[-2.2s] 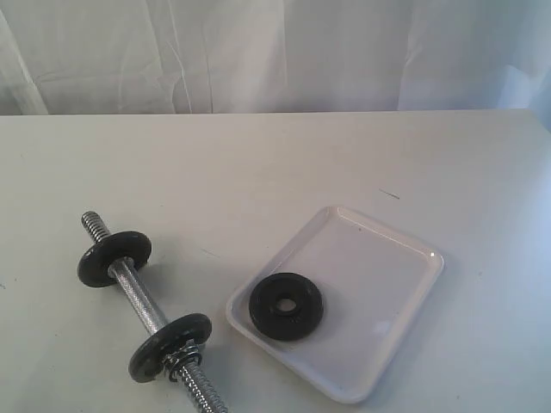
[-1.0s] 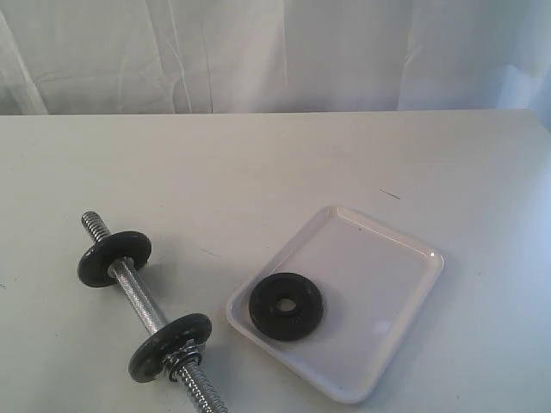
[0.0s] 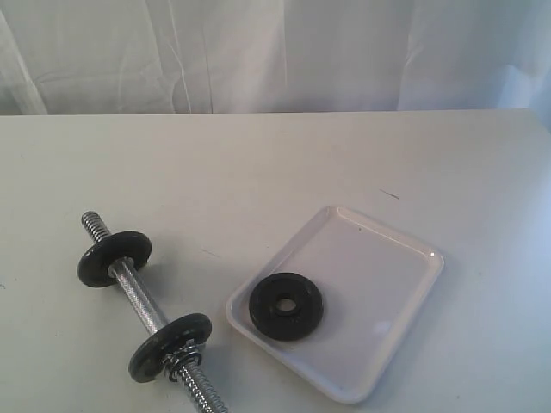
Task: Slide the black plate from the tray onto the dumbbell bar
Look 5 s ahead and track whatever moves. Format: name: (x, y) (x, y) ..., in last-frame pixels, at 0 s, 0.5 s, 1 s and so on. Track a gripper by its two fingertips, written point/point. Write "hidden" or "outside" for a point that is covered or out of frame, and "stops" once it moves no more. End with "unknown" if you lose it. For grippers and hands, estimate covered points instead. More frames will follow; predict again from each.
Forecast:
robot's left gripper: outside outside outside outside (94, 205)/(98, 205) (88, 227)/(91, 225) (101, 297)/(149, 256) (118, 304)/(161, 265) (122, 300)/(160, 265) (122, 303)/(160, 268) (130, 297)/(152, 275)

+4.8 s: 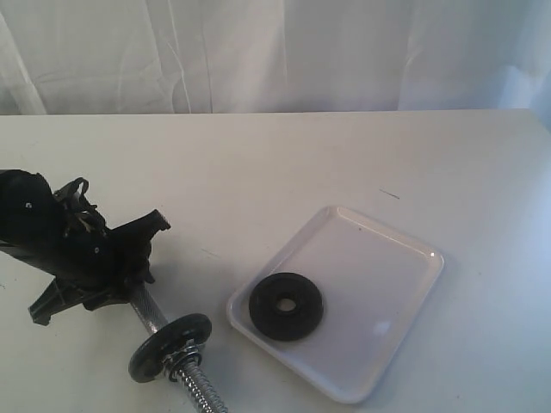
chrome dumbbell with black plates: (144, 306) (140, 307) (125, 310) (113, 311) (101, 312) (92, 312) stops
robot's left gripper: (127, 298)/(155, 272) (129, 298)/(153, 277) (124, 293)/(152, 282) (121, 283)/(147, 288) (123, 279)/(144, 293) stops
robot's right gripper: outside outside outside outside outside outside outside outside (547, 106)/(547, 106) (336, 251)/(336, 251) (286, 282)/(340, 235)

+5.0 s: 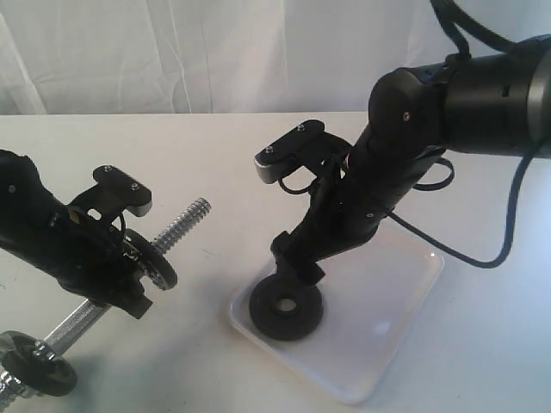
black weight plate: (286, 306) (286, 306) (286, 306) (288, 304) (291, 302) (305, 290) (322, 277) (339, 263) (332, 241) (288, 203) (277, 206)
robot's left gripper: (123, 279)/(143, 294) (123, 279)/(143, 293) (123, 279)/(143, 293) (123, 279)/(143, 293) (123, 279)/(143, 293) (123, 279)/(143, 293) (123, 279)/(143, 293) (121, 276)/(141, 292) (131, 283)/(146, 305) (135, 286)/(148, 309) (143, 288)/(154, 312)
robot's right gripper: (286, 282)/(340, 235) (255, 317)/(314, 267) (257, 331)/(315, 282) (265, 332)/(323, 285) (269, 338)/(328, 293) (269, 339)/(327, 298) (285, 335)/(344, 295) (304, 284)/(368, 246) (297, 244)/(356, 242) (259, 193)/(299, 223) (250, 191)/(288, 229)

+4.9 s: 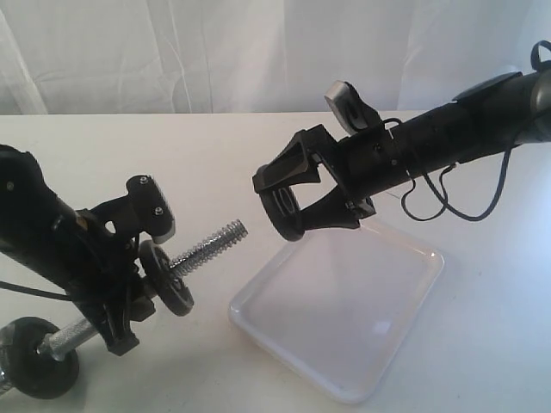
black weight plate: (281, 204) (265, 216) (255, 224) (259, 225) (264, 228) (266, 234) (257, 240) (247, 236) (243, 233) (211, 258) (208, 260)
chrome dumbbell with black plates: (99, 319) (100, 319) (103, 321) (111, 327) (110, 328) (110, 326) (110, 326) (112, 320) stops
robot's left gripper: (141, 288)/(153, 312) (143, 288)/(155, 313) (148, 290)/(158, 316) (155, 297)/(164, 325) (154, 298)/(164, 325) (155, 295)/(165, 321) (155, 294)/(166, 320) (154, 285)/(165, 311) stops
robot's right gripper: (253, 187)/(291, 223) (228, 206)/(268, 241) (227, 207)/(267, 242) (228, 210)/(268, 244) (234, 214)/(275, 246) (235, 216)/(276, 250) (222, 229)/(267, 260) (214, 219)/(257, 254) (211, 215)/(253, 253) (170, 244)/(221, 275) (169, 248)/(220, 274)

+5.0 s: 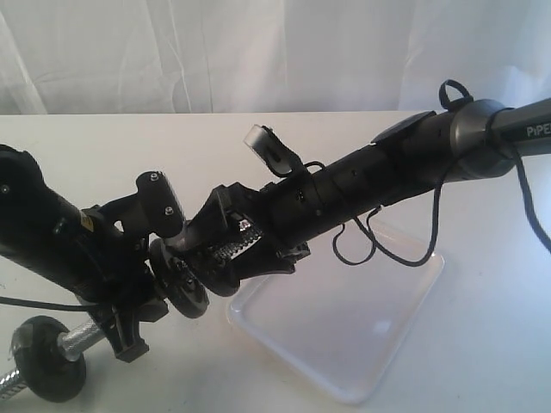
black weight plate: (208, 260) (195, 260) (190, 271) (190, 271) (191, 274) (193, 279) (195, 284) (196, 283) (196, 282) stops
chrome dumbbell with black plates: (112, 319) (111, 313) (111, 321) (111, 321) (112, 324) (114, 329) (115, 335) (117, 333) (118, 331) stops
robot's left gripper: (153, 284)/(165, 310) (155, 279)/(167, 304) (154, 284)/(167, 309) (154, 284)/(167, 309) (153, 283)/(167, 307) (156, 290)/(172, 312) (157, 302)/(174, 322) (158, 306)/(176, 325) (159, 304)/(177, 323) (159, 304)/(177, 322) (160, 293)/(185, 317)
robot's right gripper: (169, 248)/(220, 274) (166, 271)/(220, 295) (200, 234)/(247, 266) (267, 187)/(293, 210) (295, 134)/(295, 134) (347, 116)/(347, 116) (323, 124)/(323, 124) stops

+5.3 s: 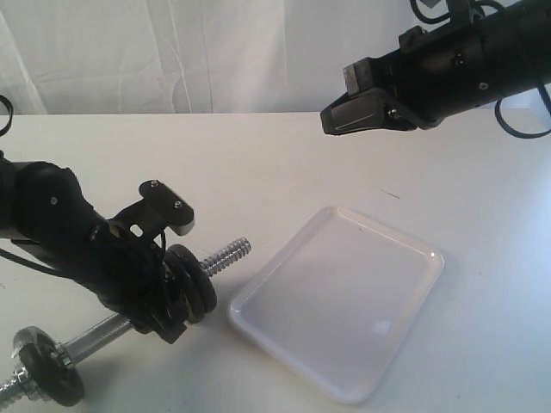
black weight plate: (191, 280) (192, 280) (194, 280) (196, 277) (201, 270) (203, 266) (206, 261) (209, 249) (226, 230) (251, 209) (278, 200)
chrome dumbbell with black plates: (115, 326) (116, 328) (117, 329) (120, 328) (125, 321) (128, 317) (132, 315) (138, 305) (162, 280) (195, 250) (226, 237)
robot's left gripper: (158, 293)/(187, 322) (135, 307)/(165, 338) (128, 316)/(153, 341) (130, 325)/(148, 343) (136, 316)/(154, 333) (141, 308)/(160, 325) (146, 306)/(165, 322) (146, 300)/(166, 315) (174, 268)/(194, 281) (204, 242)/(223, 255) (235, 228)/(253, 240)

